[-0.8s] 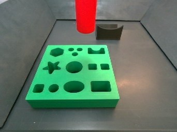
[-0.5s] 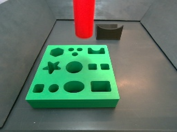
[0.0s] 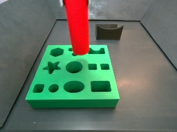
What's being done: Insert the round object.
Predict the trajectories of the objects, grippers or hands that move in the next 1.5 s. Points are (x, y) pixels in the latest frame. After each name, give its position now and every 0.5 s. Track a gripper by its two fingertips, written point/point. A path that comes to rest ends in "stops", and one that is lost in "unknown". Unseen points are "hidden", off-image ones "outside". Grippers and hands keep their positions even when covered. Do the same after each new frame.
red cylinder: (79, 24) (71, 38) (70, 45) (73, 51)
robot gripper: (63, 6)/(89, 5) (56, 24)/(81, 23) (56, 32)/(80, 31) (60, 39)/(82, 38)

